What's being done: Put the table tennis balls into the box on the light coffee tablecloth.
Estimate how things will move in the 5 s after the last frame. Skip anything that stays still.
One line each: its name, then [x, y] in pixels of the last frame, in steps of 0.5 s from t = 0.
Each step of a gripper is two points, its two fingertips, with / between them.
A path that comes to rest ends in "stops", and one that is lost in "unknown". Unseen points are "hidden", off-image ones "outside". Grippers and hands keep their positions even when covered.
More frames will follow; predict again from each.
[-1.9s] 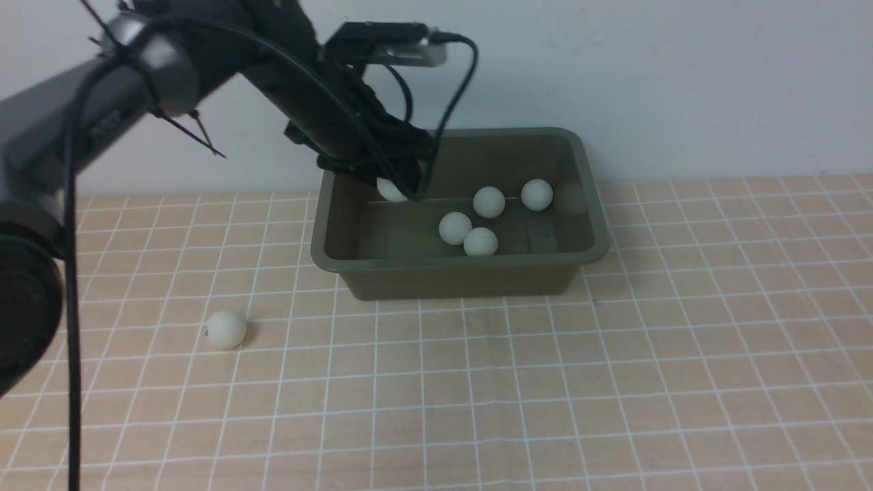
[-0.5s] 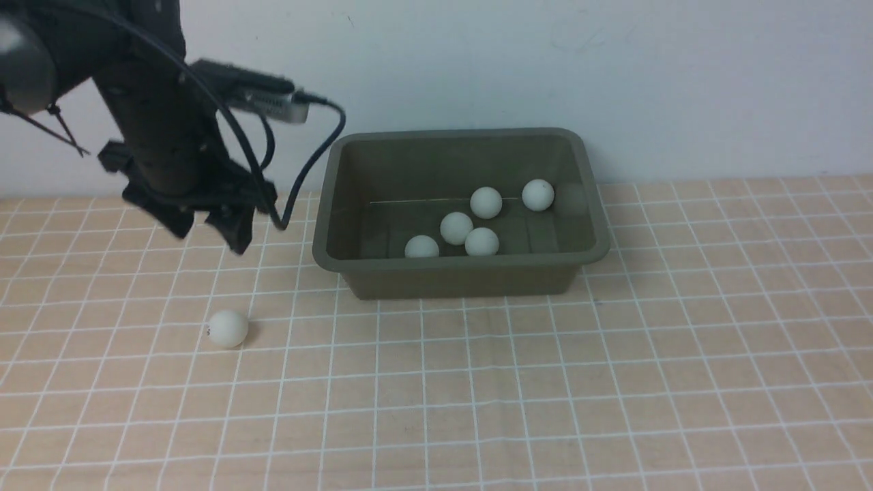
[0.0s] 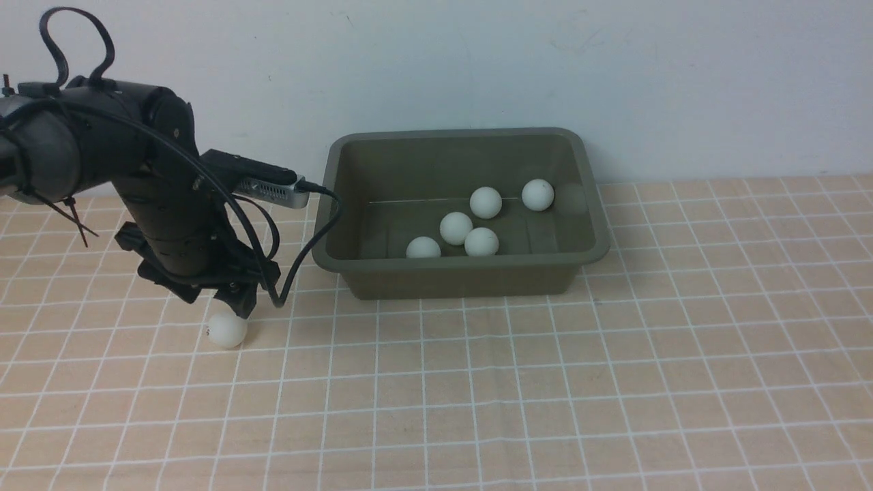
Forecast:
white table tennis ball: [423, 252] [425, 254] [427, 255] [427, 255] [427, 255] [427, 255] [419, 260] [408, 267] stops
white table tennis ball with logo: [226, 329] [226, 329] [220, 328] [210, 286] [290, 216] [415, 213] [419, 229] [424, 221] [432, 214] [437, 213] [440, 214]
robot's left gripper: [201, 295]/[247, 309] [207, 309]/[251, 324] [214, 319]/[256, 334] [186, 334]/[221, 345] [304, 146]/[341, 150] [408, 221]/[441, 226] [406, 216]/[446, 222] [394, 127]/[395, 127] [252, 163]/[252, 163] [191, 338]/[191, 338] [205, 404]/[205, 404]

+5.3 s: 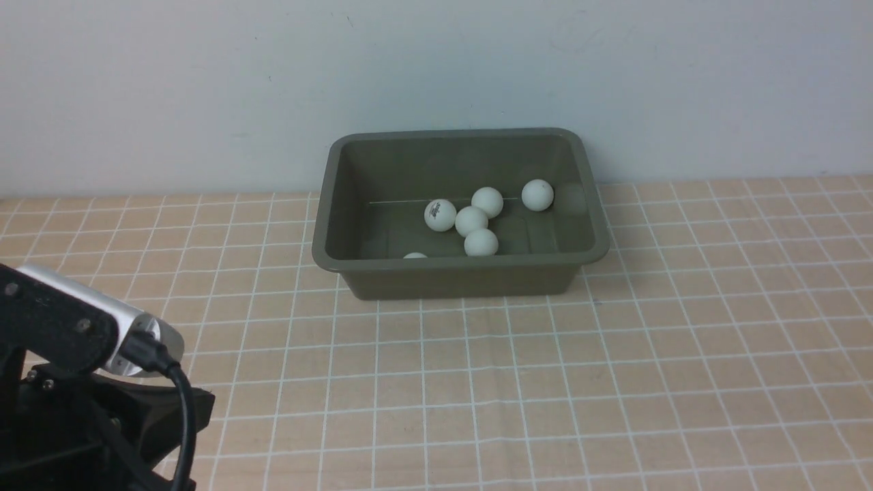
robot's left gripper: [206, 407]/[206, 407] [41, 437]/[41, 437] outside outside stops

